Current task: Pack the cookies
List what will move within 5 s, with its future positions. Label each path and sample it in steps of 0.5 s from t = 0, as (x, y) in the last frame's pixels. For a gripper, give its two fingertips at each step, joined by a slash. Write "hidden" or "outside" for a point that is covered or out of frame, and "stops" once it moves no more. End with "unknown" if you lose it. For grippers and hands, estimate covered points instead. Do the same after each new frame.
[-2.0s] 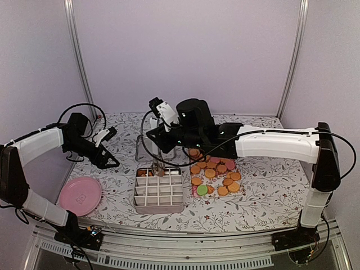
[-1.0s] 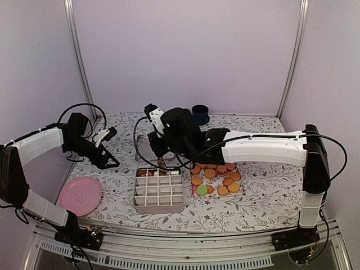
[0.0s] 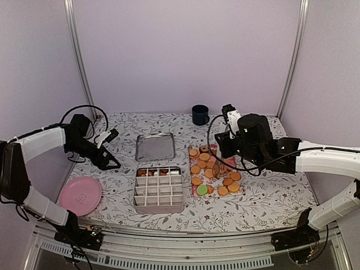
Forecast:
metal tongs with white handle: (222, 154) (235, 158) (234, 161) (229, 163) (226, 160) (226, 161) (227, 163) (226, 164) (223, 157) (220, 148) (192, 141)
round orange cookie: (228, 182) (228, 182) (224, 183) (220, 184) (220, 184) (220, 184) (220, 184) (220, 184) (217, 176) (214, 167) (186, 161)
robot's right gripper: (215, 136)/(222, 134) (231, 141)/(239, 140) (232, 145)/(239, 144) (227, 147)/(234, 146) (222, 144)/(229, 142) (220, 147)/(226, 145) (223, 146)/(231, 144) (220, 149)/(228, 147) (222, 153)/(228, 151) (220, 140)/(227, 138) (185, 126)/(191, 124)

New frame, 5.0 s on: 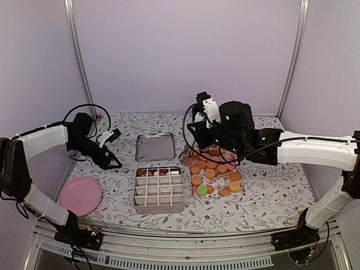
metal tongs with white handle: (193, 140) (178, 148) (178, 150) (181, 154) (181, 156) (181, 156) (180, 156) (178, 156) (175, 155) (174, 155) (178, 156)
round orange cookie: (187, 161) (175, 170) (175, 172) stops
robot's left gripper: (113, 158)/(121, 166) (113, 158)/(121, 166) (113, 158)/(121, 167) (113, 158)/(121, 167) (116, 159)/(123, 168) (127, 164)/(133, 175) (141, 175)/(145, 191) (144, 178)/(147, 196) stops
robot's right gripper: (188, 126)/(194, 123) (169, 137)/(175, 134) (168, 137)/(176, 132) (178, 118)/(184, 115) (191, 129)/(199, 126) (199, 147)/(208, 144) (189, 152)/(195, 151) (185, 146)/(190, 146) (179, 148)/(183, 148) (179, 148)/(180, 148) (180, 148)/(184, 146)

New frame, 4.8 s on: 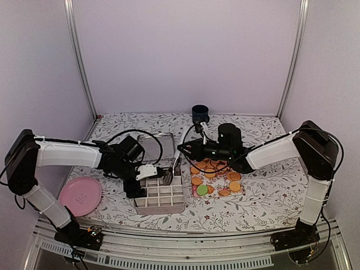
robot's left gripper: (143, 178)/(145, 197) (142, 177)/(145, 196) (140, 175)/(143, 195) (140, 174)/(143, 194) (140, 173)/(142, 193) (139, 170)/(142, 191) (140, 178)/(142, 198) stops
robot's right gripper: (179, 147)/(183, 145) (184, 148)/(188, 146) (184, 145)/(188, 144) (178, 144)/(182, 144) (180, 147)/(186, 147) (181, 147)/(187, 148) (178, 147)/(183, 147) (179, 148)/(184, 148) (178, 151)/(182, 152) (175, 147)/(177, 147) (173, 145)/(174, 145)

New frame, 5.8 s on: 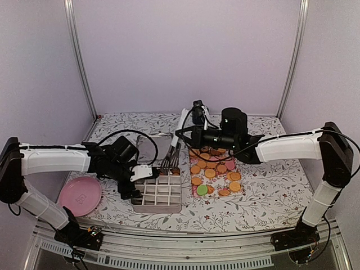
metal tongs with white handle: (175, 141) (175, 150) (175, 154) (169, 148) (156, 136) (149, 136) (148, 141) (148, 144) stops
robot's left gripper: (139, 176)/(141, 197) (138, 173)/(141, 196) (135, 177)/(137, 200) (135, 159)/(140, 179) (147, 159)/(146, 171) (144, 165)/(142, 169) (144, 170)/(144, 170) (143, 171)/(143, 171) (143, 175)/(143, 175) stops
robot's right gripper: (176, 134)/(176, 134) (176, 145)/(176, 145) (177, 145)/(177, 145) (176, 142)/(176, 142) (155, 122)/(155, 122) (149, 127)/(149, 127) (151, 131)/(151, 130) (163, 140)/(169, 131) (154, 136)/(155, 127) (151, 143)/(152, 136) (151, 143)/(153, 132)

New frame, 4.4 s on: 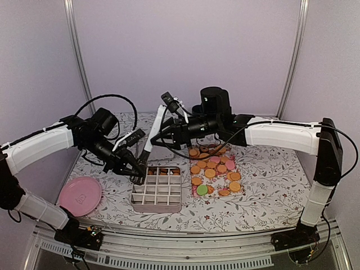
metal tongs with white handle: (148, 146) (148, 146) (150, 148) (151, 150) (152, 150) (162, 150) (190, 149) (218, 157) (225, 162) (228, 168) (228, 169)
robot's left gripper: (144, 175)/(143, 175) (144, 175)/(143, 175) (142, 178)/(142, 178) (142, 178)/(142, 178) (143, 177)/(143, 177) (143, 171)/(140, 179) (129, 155)/(131, 167) (119, 149)/(124, 159) stops
robot's right gripper: (151, 143)/(152, 136) (151, 143)/(153, 133) (163, 116)/(166, 112) (153, 142)/(154, 137) (152, 141)/(153, 137) (157, 145)/(158, 143) (193, 139)/(196, 136) (217, 151)/(222, 148) (223, 156)/(229, 153) (224, 160)/(231, 157) (226, 162)/(231, 160)

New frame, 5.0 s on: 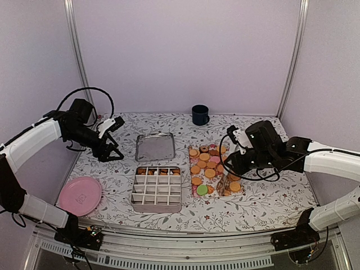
metal tongs with white handle: (228, 169) (225, 165) (203, 152) (161, 147) (139, 151) (141, 149) (143, 146) (168, 151) (212, 162) (212, 169) (211, 170)
round orange cookie: (226, 192) (223, 190) (199, 180) (157, 176) (138, 178) (139, 178) (140, 181) stops
robot's left gripper: (117, 146)/(123, 157) (116, 146)/(122, 157) (111, 147)/(117, 156) (108, 156)/(115, 164) (106, 157)/(113, 165) (105, 157)/(113, 165) (105, 155)/(113, 163) (105, 154)/(113, 163) stops
robot's right gripper: (225, 162)/(232, 160) (226, 158)/(231, 156) (212, 150)/(217, 148) (149, 135)/(153, 133) (136, 147)/(140, 144) (136, 148)/(140, 145) (135, 146)/(141, 142) (175, 130)/(181, 126) (213, 152)/(221, 149) (214, 154)/(222, 152) (211, 159)/(216, 157)

